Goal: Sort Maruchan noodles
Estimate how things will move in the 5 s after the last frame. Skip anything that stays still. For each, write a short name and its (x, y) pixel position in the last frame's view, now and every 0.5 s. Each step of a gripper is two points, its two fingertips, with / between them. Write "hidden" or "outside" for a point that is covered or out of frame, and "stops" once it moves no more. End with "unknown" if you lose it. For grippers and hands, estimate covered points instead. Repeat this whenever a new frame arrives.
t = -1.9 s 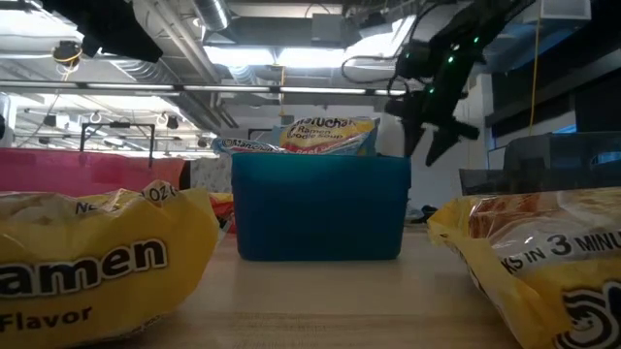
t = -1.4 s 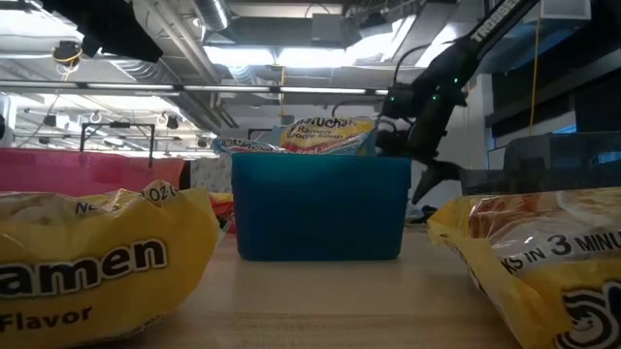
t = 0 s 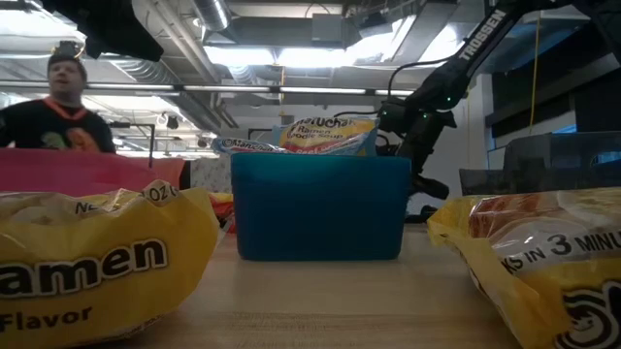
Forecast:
robot's right gripper: (376, 209)/(387, 215) (373, 208)/(391, 217) (373, 207)/(391, 217) (372, 207)/(390, 217) (374, 208)/(390, 217) (381, 211)/(386, 214) (383, 197)/(387, 199) (387, 182)/(388, 182) (388, 181)/(388, 181) (381, 125)/(381, 125) (356, 65)/(356, 65)

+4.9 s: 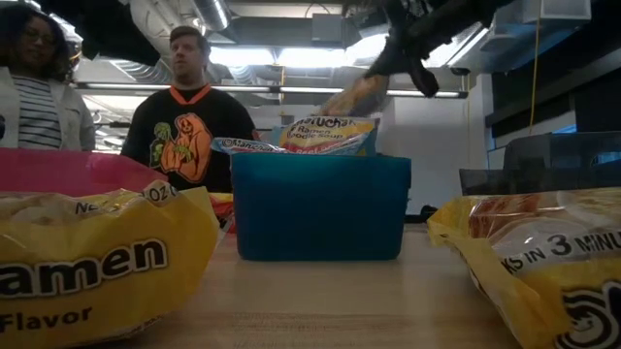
teal plastic bin: (321, 206) (321, 206) (321, 206) (321, 206) (321, 206) (313, 206) (296, 206) (285, 206) stops
blue-edged beef ramen packet: (349, 105) (327, 60) (309, 48) (295, 92) (286, 120) (296, 121) (310, 118) (323, 118) stops
robot's right gripper: (364, 78)/(364, 78) (344, 30)/(344, 30) (330, 15)/(330, 15) (315, 47)/(315, 47) (308, 86)/(308, 86) (326, 101)/(326, 101) (344, 118)/(344, 119) (365, 117)/(370, 133) (362, 79)/(370, 107) (330, 38)/(339, 70) (328, 70)/(334, 97)

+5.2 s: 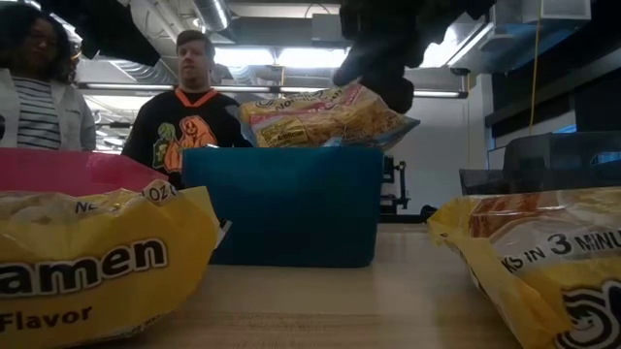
blue-edged beef ramen packet: (326, 118) (328, 119) (320, 116) (313, 113) (309, 110) (313, 118) stops
robot's left gripper: (158, 63)/(161, 59) (158, 63)/(161, 59) (158, 63)/(161, 59) (156, 65)/(159, 62) (156, 65)/(159, 62) (156, 65)/(159, 62) (156, 65)/(159, 62) (156, 65)/(159, 62) (157, 64)/(160, 60) (165, 52)/(169, 46) (167, 57)/(171, 51)
robot's right gripper: (333, 85)/(338, 110) (338, 90)/(342, 114) (337, 101)/(337, 102) (309, 71)/(309, 71) (321, 70)/(321, 71) (329, 86)/(330, 90) (324, 68)/(331, 96) (318, 55)/(327, 84) (304, 78)/(315, 94) (327, 105)/(336, 118) (329, 148)/(342, 158)

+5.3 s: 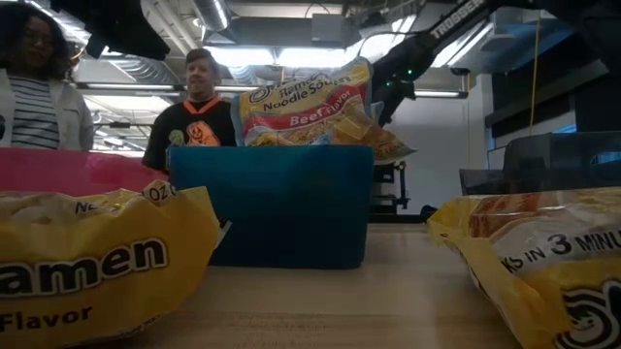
blue-edged beef ramen packet: hidden hidden hidden hidden hidden hidden hidden (269, 89) (265, 67) (266, 67) (257, 64)
robot's right gripper: (326, 165)/(339, 176) (323, 192)/(338, 203) (318, 206)/(334, 218) (319, 217)/(327, 222) (318, 217)/(318, 217) (301, 178)/(301, 178) (285, 132)/(285, 132) (279, 61)/(279, 61) (273, 24)/(273, 24) (285, 12)/(285, 12) (297, 0)/(297, 0)

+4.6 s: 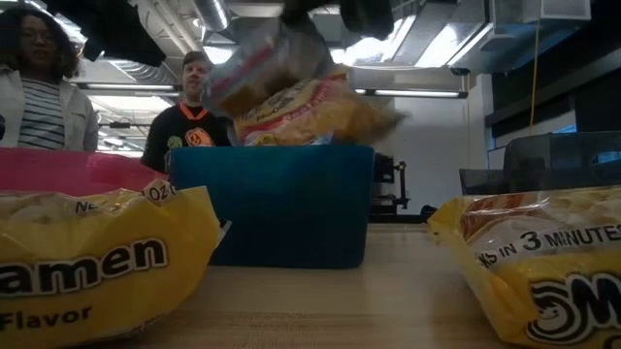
blue-edged beef ramen packet: (310, 116) (315, 116) (318, 118) (321, 120) (323, 122) stops
blue-edged beef ramen packet: (267, 68) (254, 63) (260, 89) (257, 104) (268, 104) stops
robot's left gripper: (162, 63)/(166, 59) (162, 63)/(166, 59) (162, 63)/(166, 59) (162, 64)/(166, 60) (163, 64)/(166, 59) (163, 64)/(166, 59) (163, 64)/(166, 59) (158, 70)/(162, 65) (157, 71)/(161, 67) (157, 72)/(160, 68) (153, 83)/(157, 79)
robot's right gripper: (286, 22)/(286, 22) outside (314, 36)/(314, 36) (354, 83)/(354, 83) (363, 98)/(363, 98) (358, 122)/(362, 125) (407, 92)/(442, 137) (539, 7)/(533, 40) outside outside (444, 99)/(458, 99)

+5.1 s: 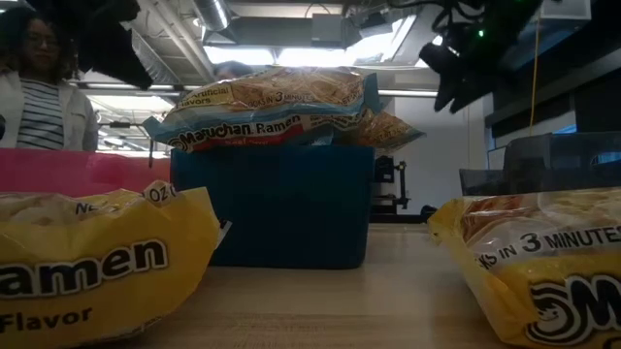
robot's left gripper: (150, 90)/(153, 87) (171, 124)/(178, 122) (160, 140)/(168, 139) (140, 178)/(153, 175) (118, 198)/(135, 196) (94, 194)/(113, 193) (117, 208)/(134, 202) (119, 207)/(136, 202) (118, 208)/(135, 202) (122, 207)/(129, 205) (118, 208)/(118, 208)
robot's right gripper: (436, 111)/(450, 113) (415, 109)/(427, 115) (411, 109)/(423, 116) (411, 109)/(422, 116) (410, 108)/(420, 116) (409, 108)/(418, 116) (408, 106)/(417, 115) (408, 106)/(416, 115) (408, 106)/(416, 115) (407, 104)/(415, 114) (407, 101)/(415, 112)

